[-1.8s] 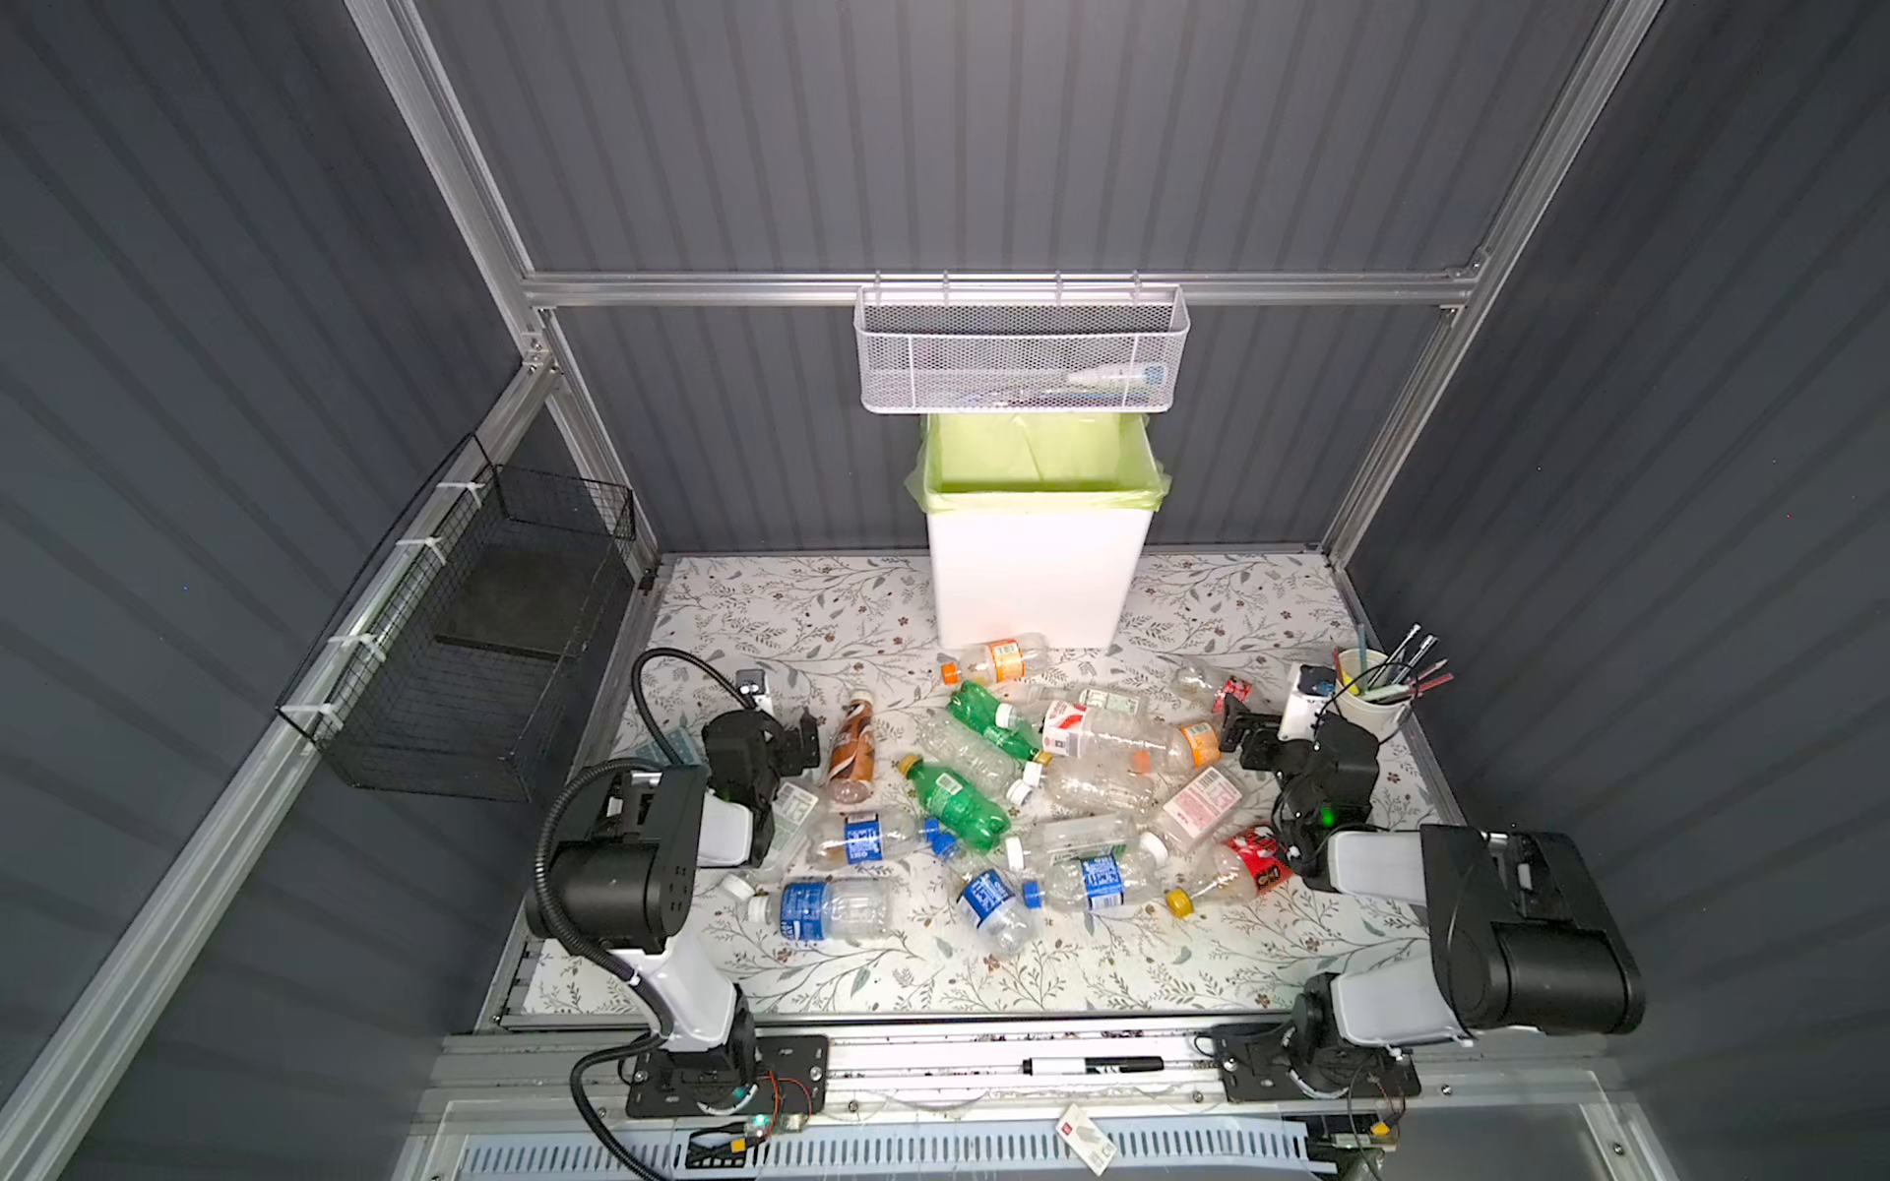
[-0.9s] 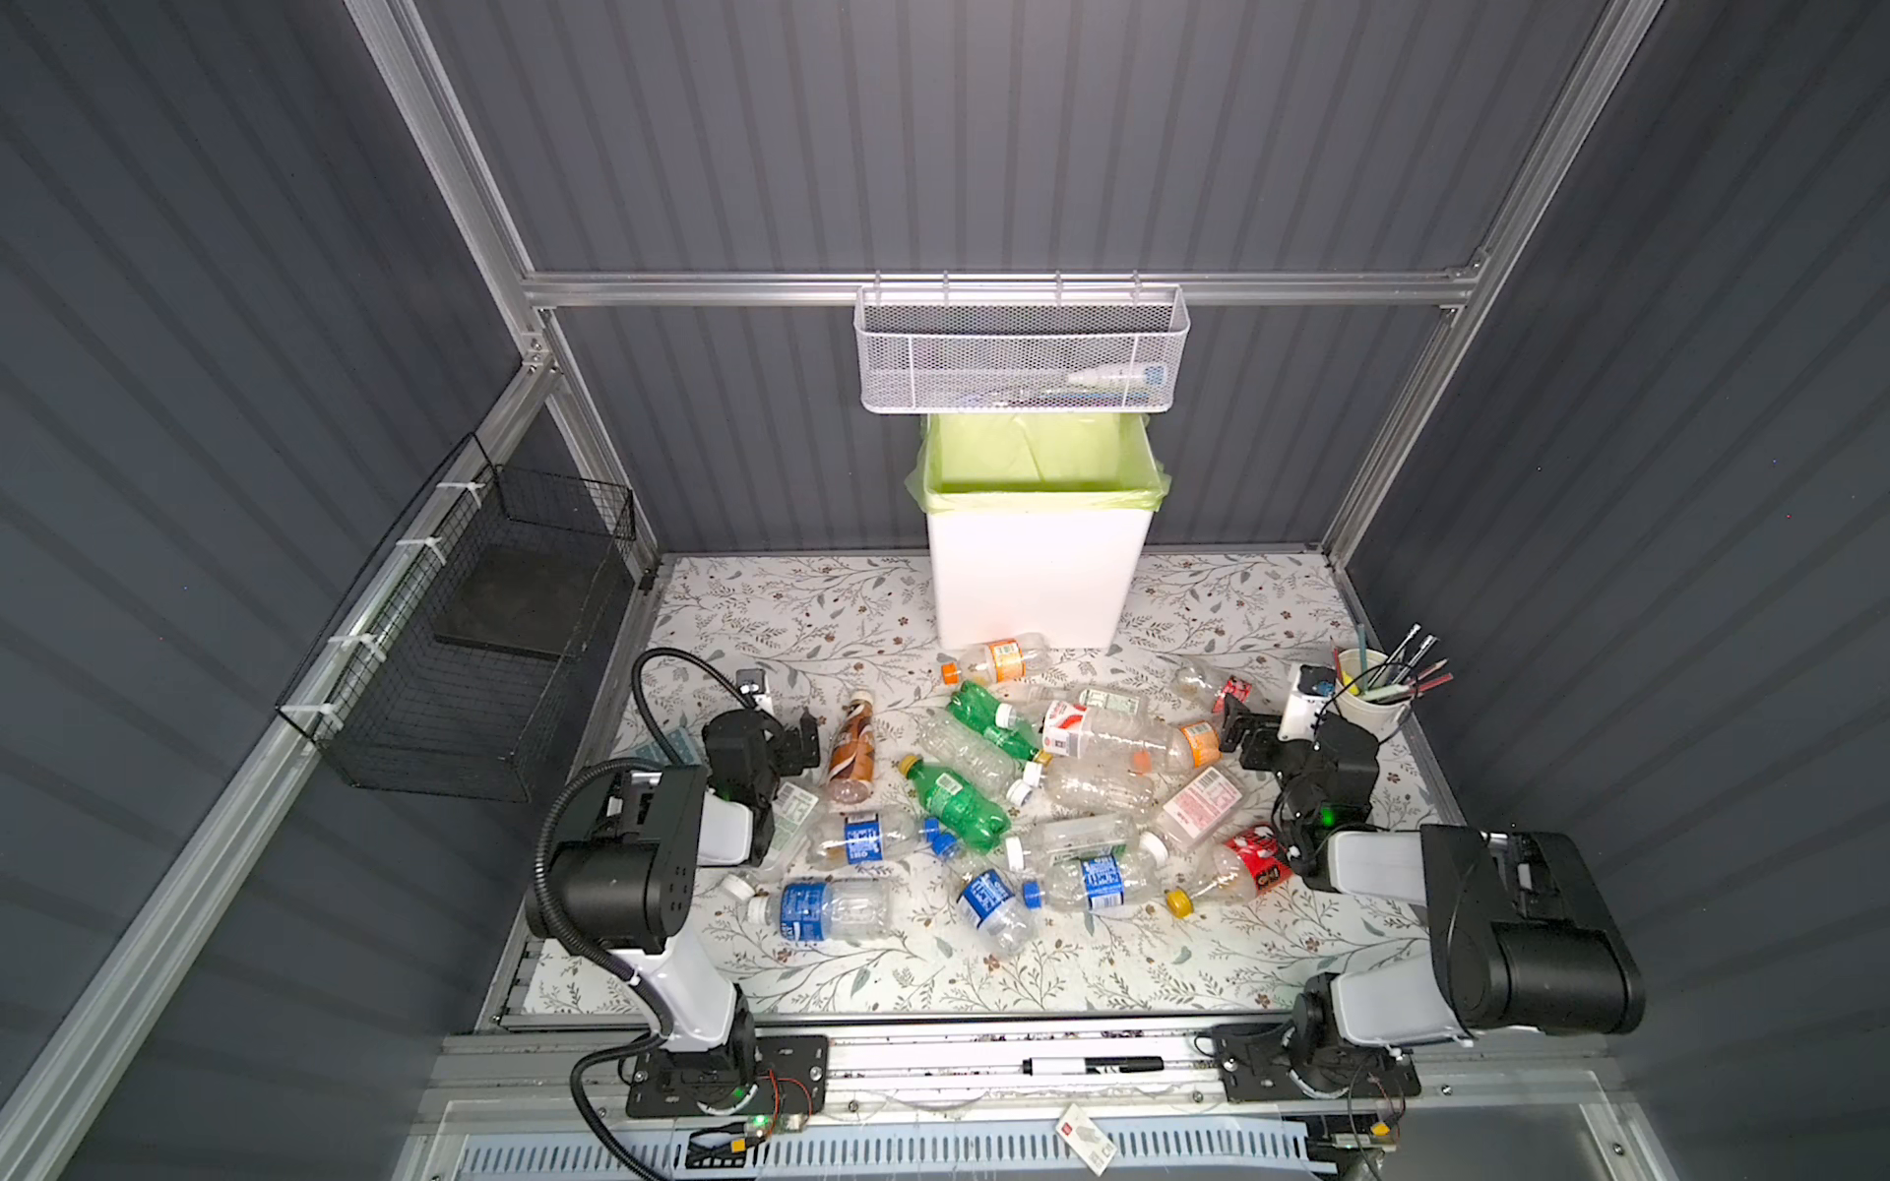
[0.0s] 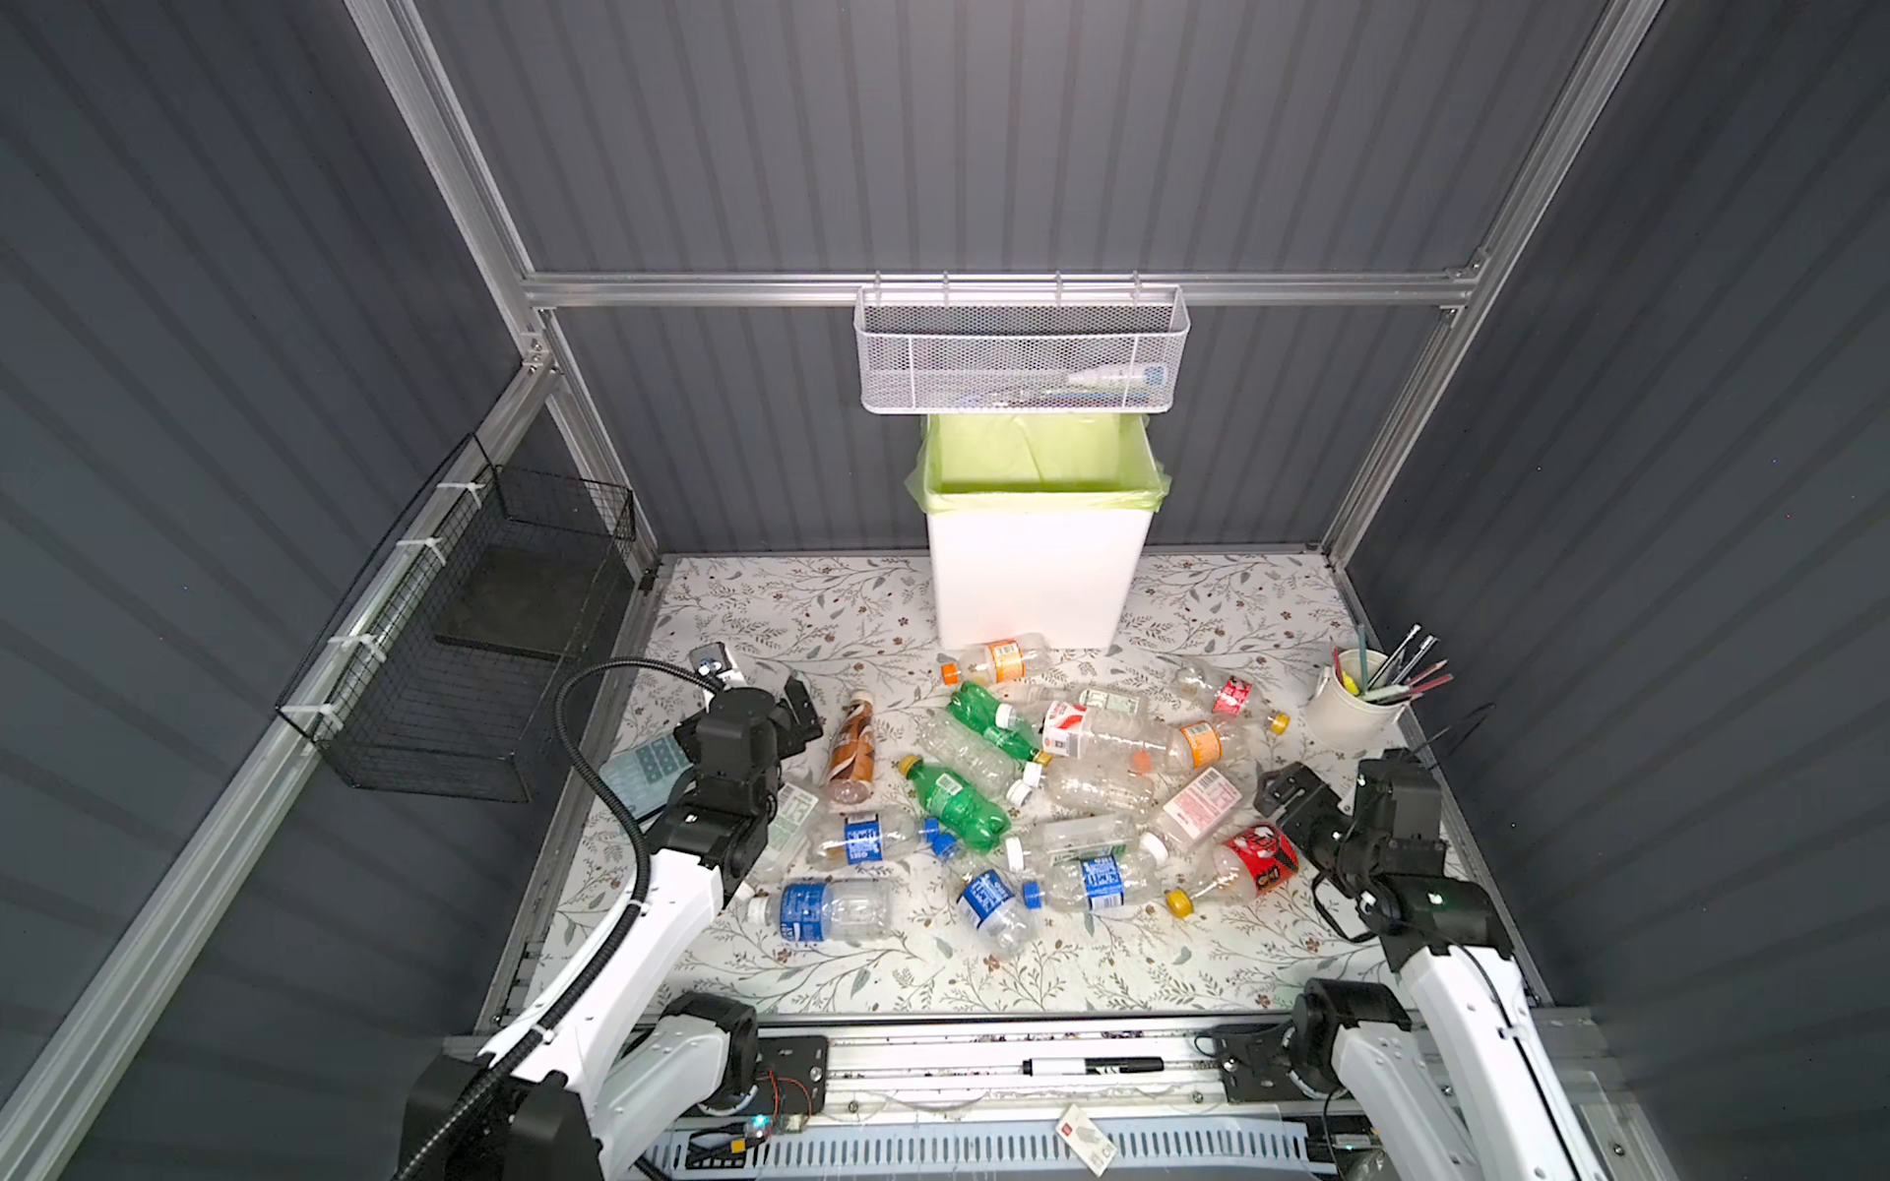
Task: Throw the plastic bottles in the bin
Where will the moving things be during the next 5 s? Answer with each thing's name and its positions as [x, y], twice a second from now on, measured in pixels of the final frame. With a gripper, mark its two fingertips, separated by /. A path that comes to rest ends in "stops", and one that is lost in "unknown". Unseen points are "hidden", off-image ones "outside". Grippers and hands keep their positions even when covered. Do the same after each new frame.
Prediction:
red-label bottle with yellow cap: [1246, 865] [1246, 865] [1255, 877] [1353, 727] [1396, 534] [1252, 412] hidden hidden hidden hidden hidden
robot's left gripper: [713, 706]/[788, 680] [719, 733]/[794, 708] [722, 746]/[797, 723] [724, 744]/[797, 716] [728, 718]/[800, 689] [730, 715]/[802, 687] [742, 713]/[812, 687] stops
robot's right gripper: [1268, 775]/[1324, 827] [1265, 829]/[1318, 888] [1265, 830]/[1304, 873] [1289, 778]/[1321, 810] [1424, 497]/[1461, 523] [1228, 326]/[1258, 350] [1080, 405]/[1147, 426] [1176, 428]/[1234, 450] [1141, 477]/[1186, 492] [1161, 456]/[1208, 473] [1118, 477]/[1155, 488]

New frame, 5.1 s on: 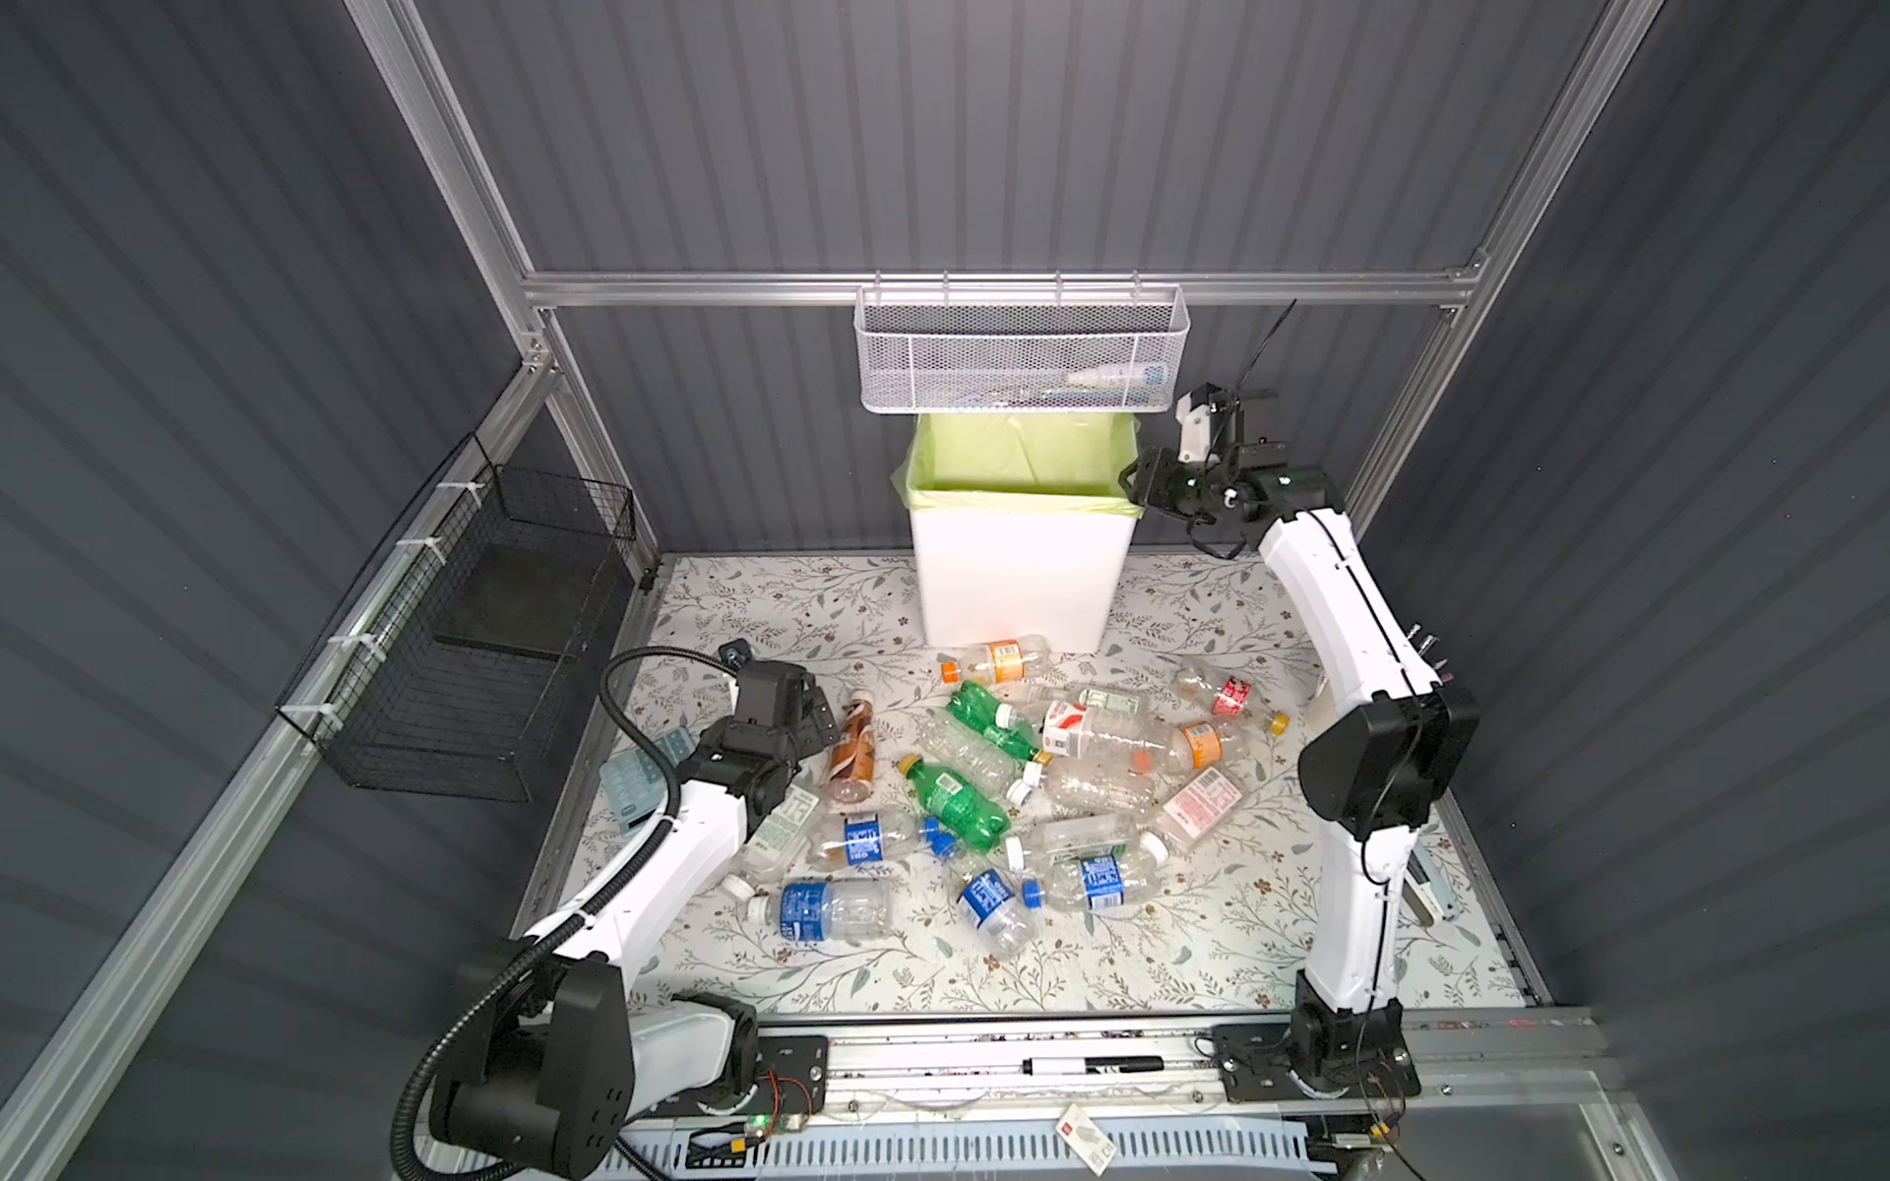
brown bottle: [854, 750] [854, 750] [854, 750] [854, 750] [854, 750] [854, 750] [854, 750] [854, 750] [854, 750] [850, 661] hidden
white bin with green liner: [1022, 528] [1022, 531] [1033, 535] [1048, 541] [1059, 543] [1070, 546] stops
robot's left gripper: [741, 729]/[812, 703] [741, 730]/[812, 704] [740, 731]/[812, 705] [743, 730]/[814, 704] [743, 729]/[814, 703] [742, 733]/[813, 708] [746, 754]/[818, 731] [802, 744]/[870, 740] [834, 746]/[876, 746] [830, 653]/[865, 650] [890, 330]/[944, 326]
robot's right gripper: [1121, 477]/[1153, 487] [1129, 485]/[1149, 487] [1135, 494]/[1153, 496] [1150, 506]/[1167, 508] [1165, 523]/[1183, 525] [1178, 534]/[1208, 537] [1206, 573]/[1277, 582] [1239, 646]/[1310, 664] [1245, 665]/[1315, 686] [1271, 668]/[1343, 694] [1291, 662]/[1362, 691]

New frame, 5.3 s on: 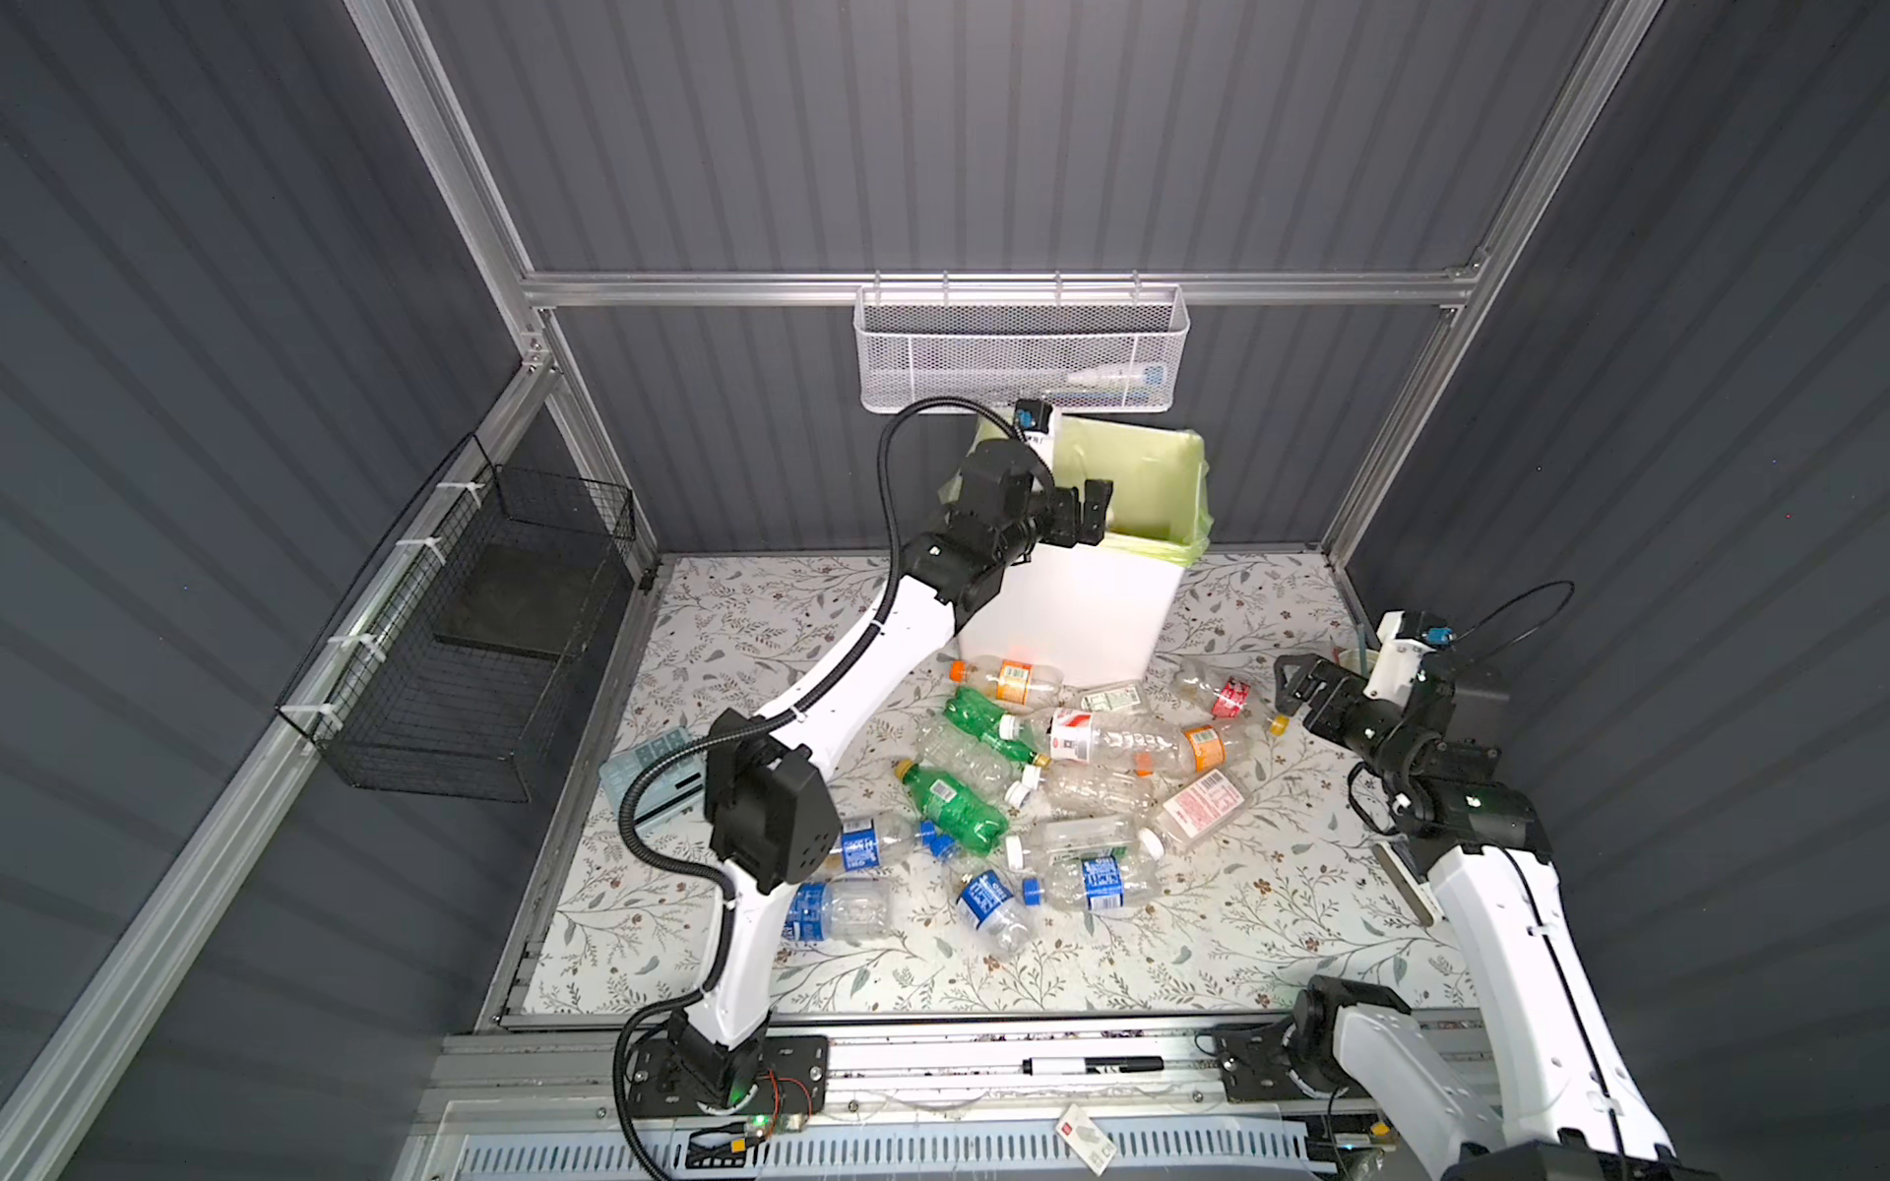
blue-label bottle with white cap: [824, 909] [824, 909] [824, 909] [824, 909] [824, 909] [824, 909] [831, 903] [1061, 688] [1197, 517] [1060, 517] hidden
robot's left gripper: [1027, 469]/[1099, 479] [884, 464]/[974, 467] [756, 622]/[841, 603] [662, 662]/[741, 629] [666, 669]/[744, 637] [665, 672]/[744, 643] [668, 673]/[747, 643] [671, 666]/[751, 638] [688, 677]/[765, 650] [690, 687]/[766, 660] [723, 717]/[803, 714]
robot's right gripper: [1281, 661]/[1349, 688] [1278, 666]/[1345, 692] [1161, 689]/[1230, 676] [867, 853]/[913, 779] [814, 950]/[835, 871] [825, 955]/[838, 891] [835, 934]/[847, 887] [975, 750]/[1008, 711] [1202, 476]/[1263, 453] [1097, 507]/[1170, 481] [1195, 537]/[1281, 528]

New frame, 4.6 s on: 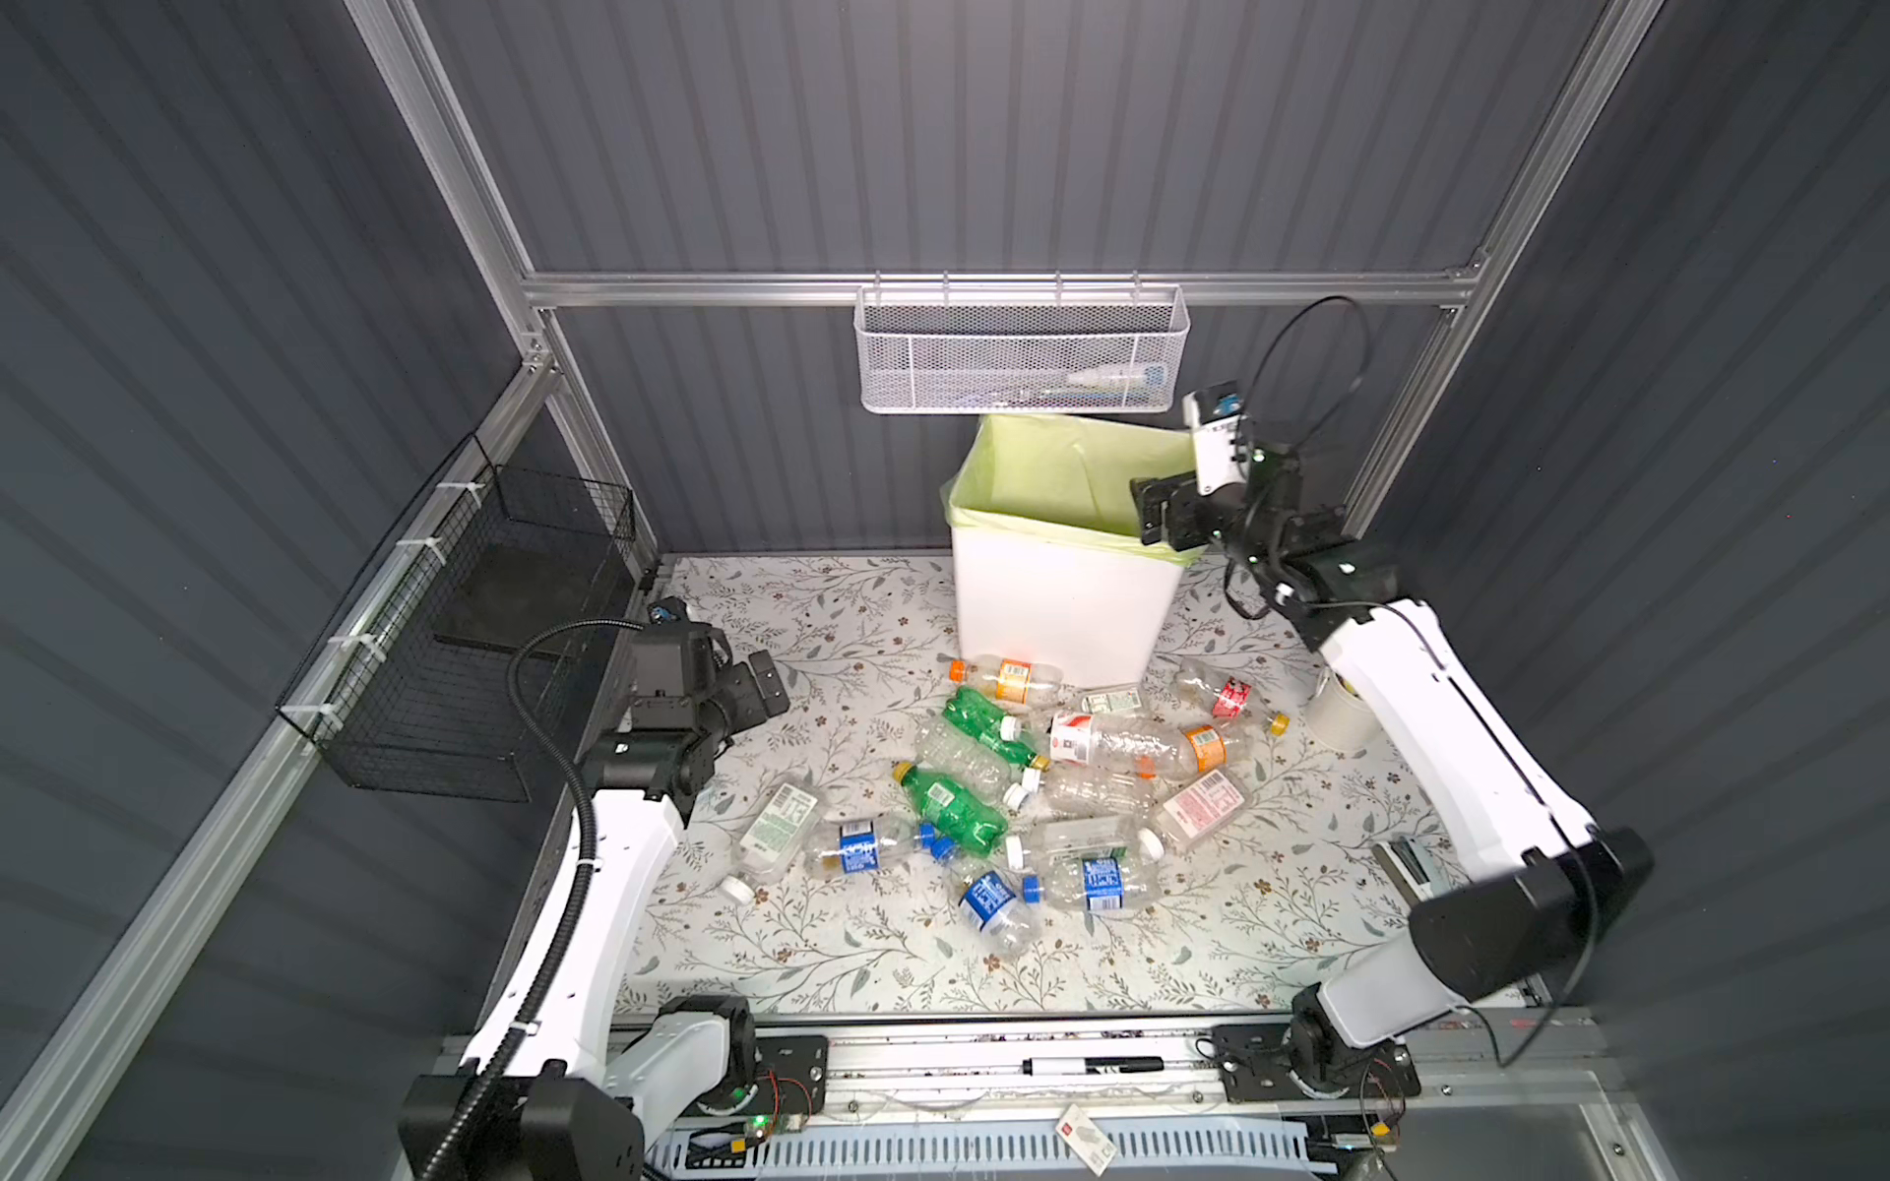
clear bottle with pale label: [777, 836] [777, 836] [777, 836] [777, 836] [775, 838] [770, 744] [896, 537] [1110, 508] hidden hidden hidden
robot's left gripper: [690, 696]/[768, 669] [734, 732]/[812, 739] [743, 785]/[815, 802] [755, 805]/[815, 823] [764, 809]/[809, 822] [759, 758]/[804, 767] [678, 427]/[743, 422] [1024, 450]/[1100, 460] [909, 421]/[1003, 425] [796, 576]/[875, 564] [773, 615]/[855, 601]
robot's right gripper: [1132, 485]/[1212, 462] [1206, 570]/[1288, 567] [1219, 582]/[1300, 584] [1224, 594]/[1305, 597] [1240, 607]/[1321, 613] [1271, 637]/[1353, 650] [1284, 647]/[1368, 664] [1283, 668]/[1364, 688] [1192, 736]/[1268, 733] [1087, 863]/[1130, 804] [1071, 919]/[1096, 855]

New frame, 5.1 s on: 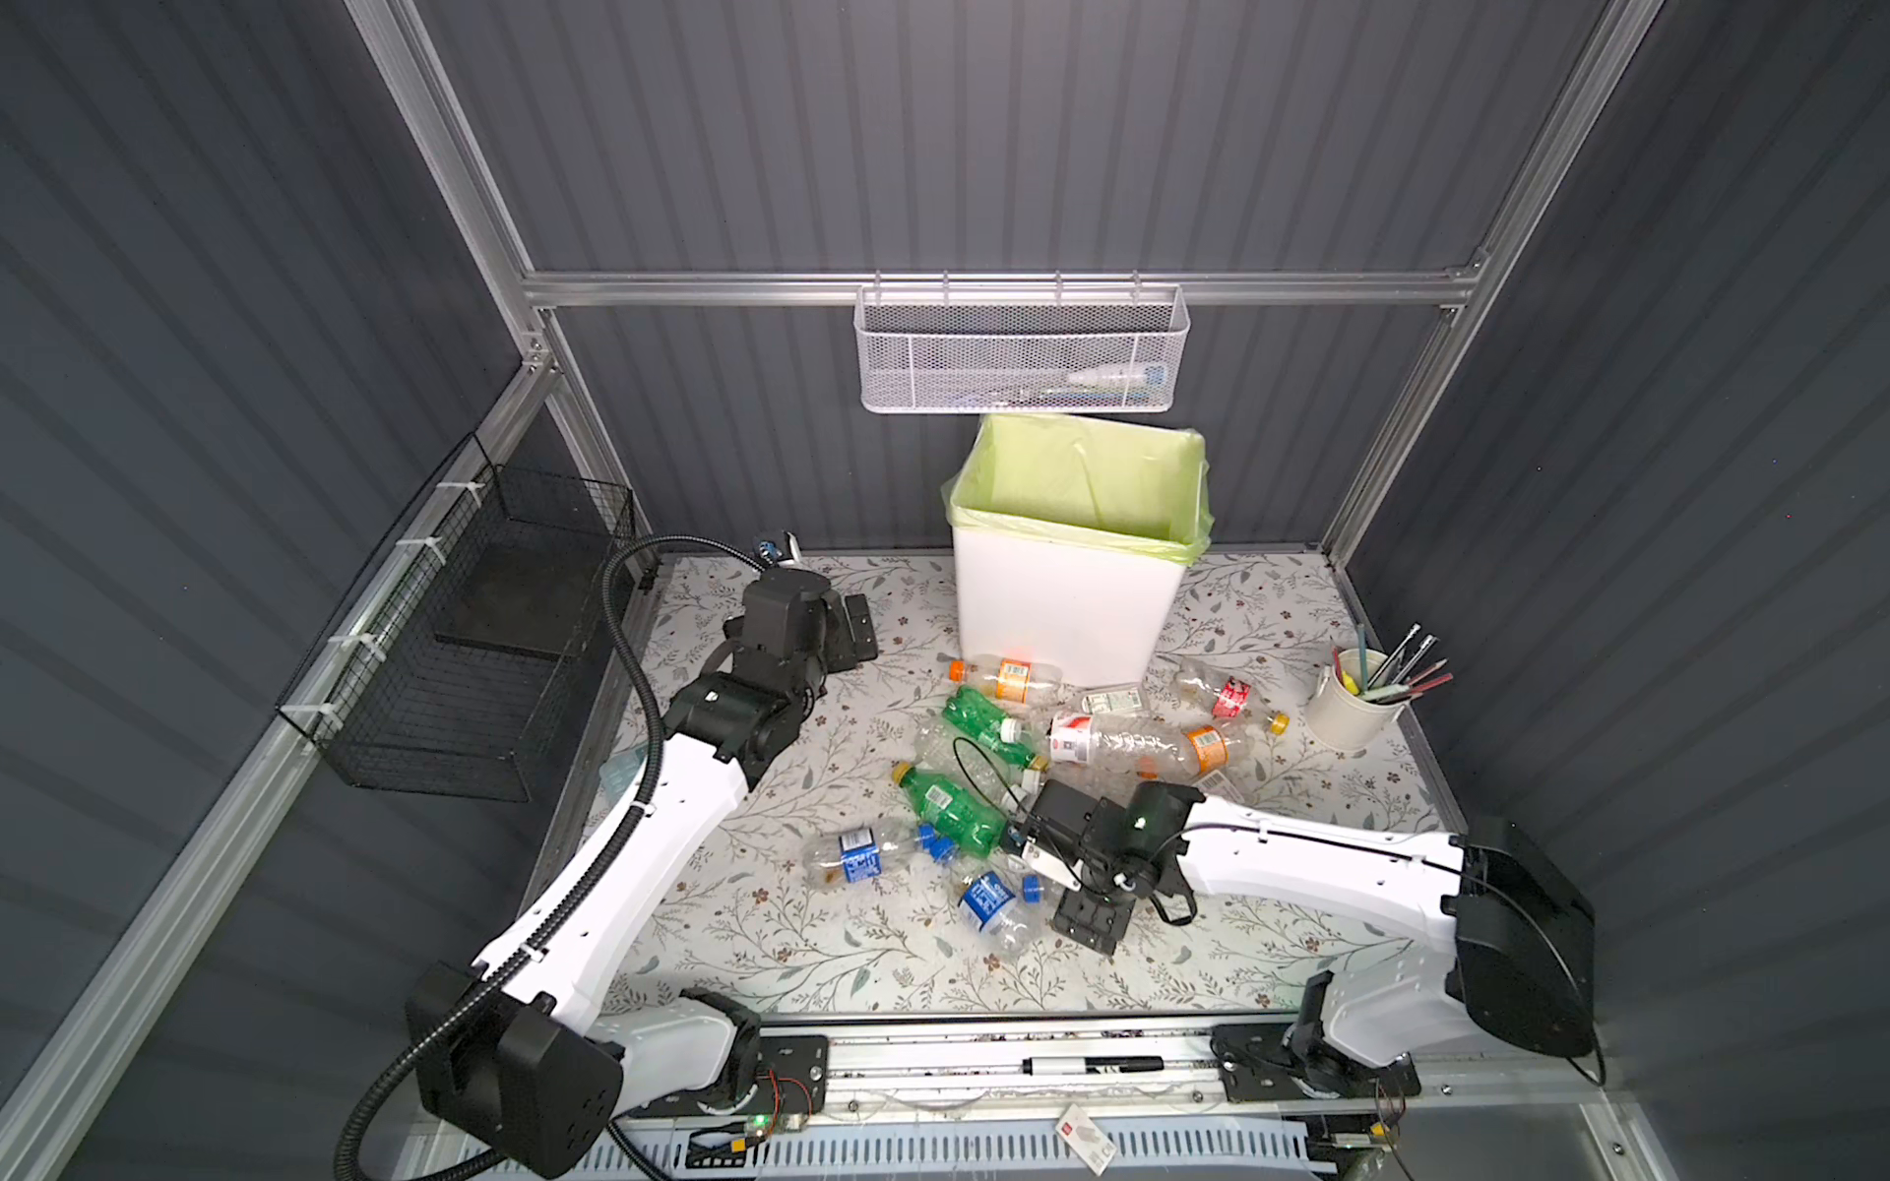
blue-label bottle with blue cap: [1093, 883] [1093, 883] [1090, 883] [1085, 869] [1218, 638] [1181, 412] [1071, 493] [1039, 534] stops
robot's left gripper: [772, 620]/[854, 605] [768, 628]/[850, 614] [764, 635]/[846, 619] [762, 634]/[843, 618] [762, 647]/[843, 631] [766, 664]/[846, 648] [767, 685]/[845, 667] [767, 688]/[845, 669] [754, 696]/[834, 676] [739, 705]/[820, 683] [733, 708]/[815, 686]
robot's right gripper: [1072, 923]/[1096, 858] [1076, 932]/[1096, 872] [1075, 922]/[1089, 883] [1073, 906]/[1087, 870] [1164, 656]/[1207, 627] [1200, 398]/[1264, 377] [1133, 501]/[1214, 482] [1029, 734]/[1097, 708] [949, 893]/[1012, 850] [945, 908]/[994, 870] [956, 917]/[991, 887]

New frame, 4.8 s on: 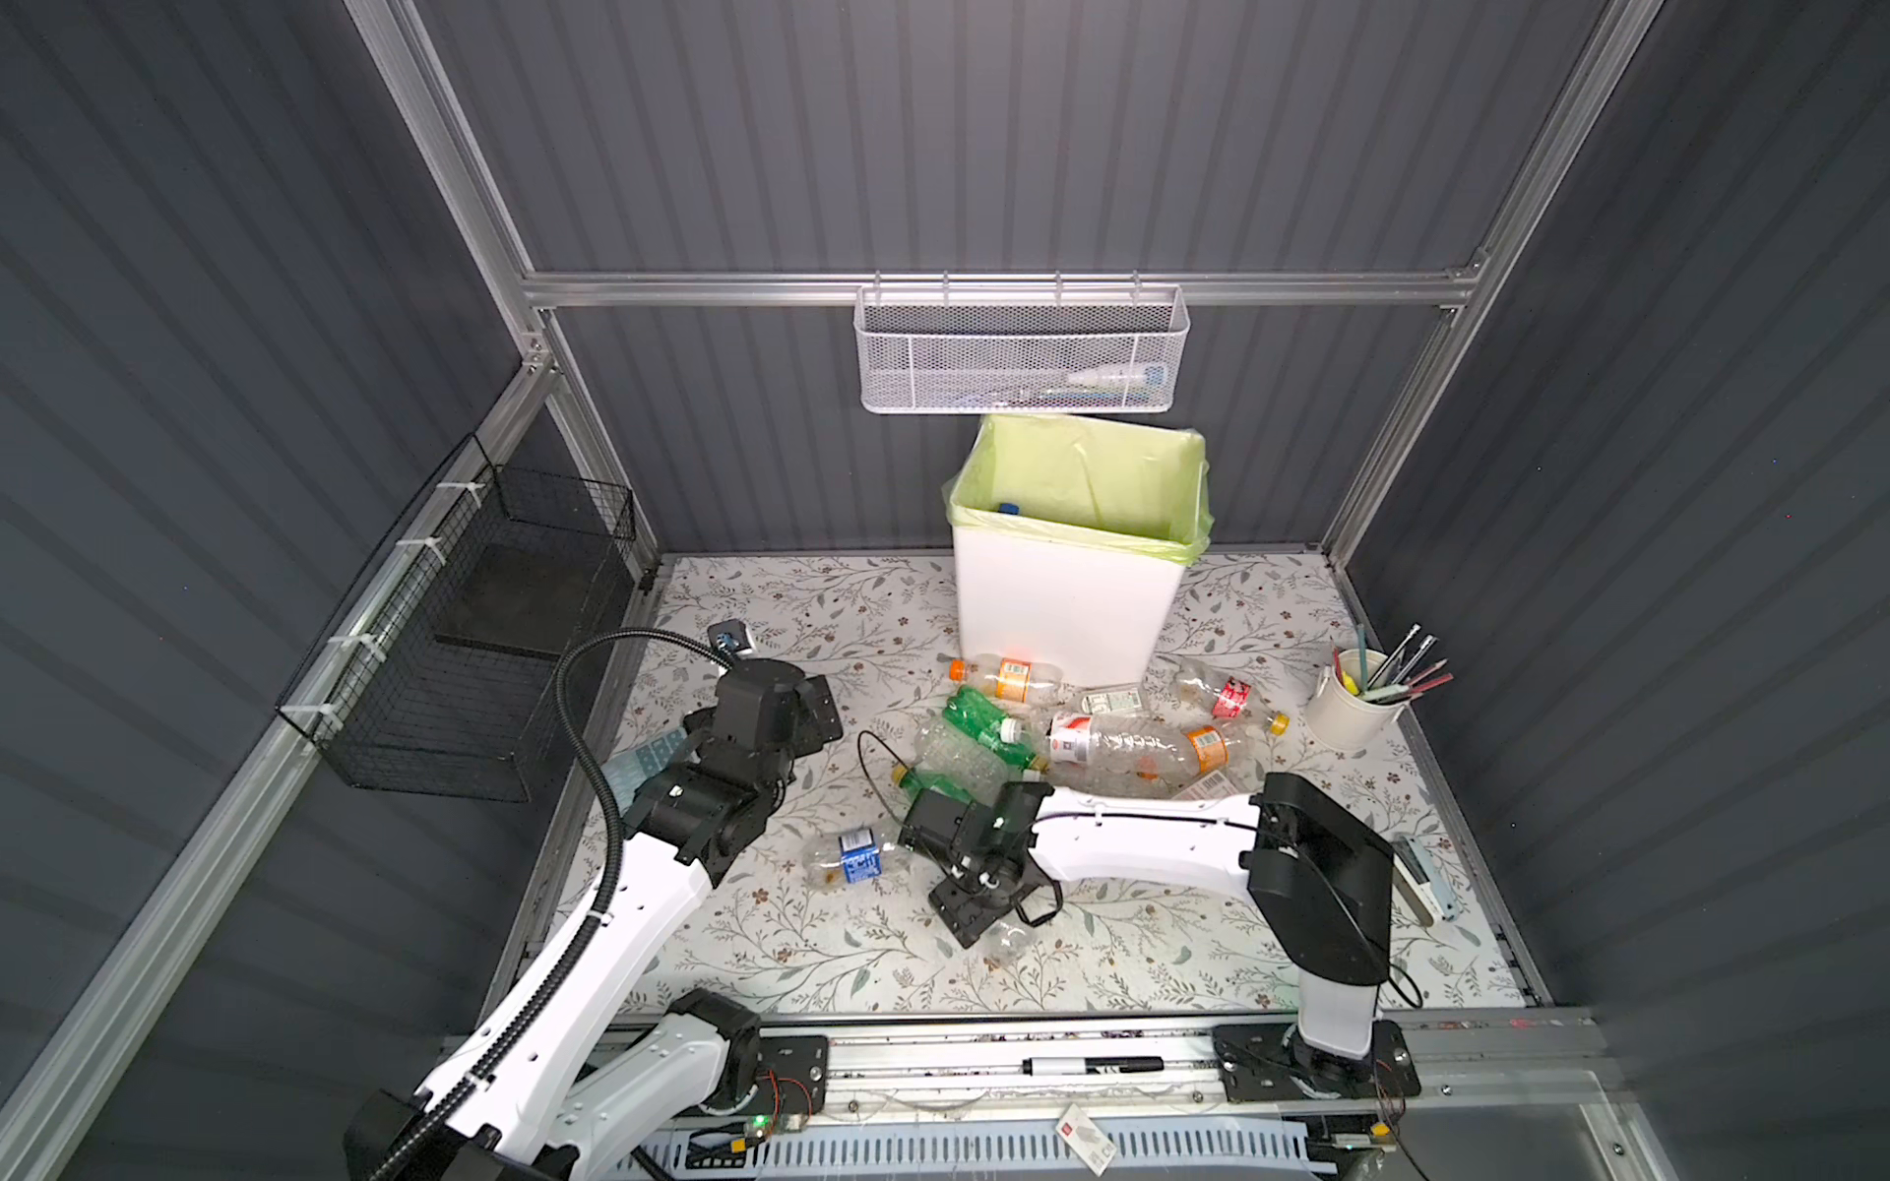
blue-label bottle with blue cap: [986, 898] [981, 892] [1064, 680] [1252, 419] hidden hidden hidden hidden hidden hidden hidden
robot's left gripper: [733, 708]/[815, 686] [733, 710]/[814, 688] [734, 711]/[816, 689] [755, 711]/[833, 690] stops
robot's right gripper: [953, 919]/[995, 883] [956, 906]/[986, 882] [1019, 731]/[1058, 705] [1198, 436]/[1272, 411] [1107, 484]/[1183, 466] [1114, 619]/[1189, 580] [1055, 827]/[1095, 763] [1053, 875]/[1078, 815] [1052, 868]/[1071, 816] [1055, 893]/[1076, 837] [1056, 893]/[1082, 839]

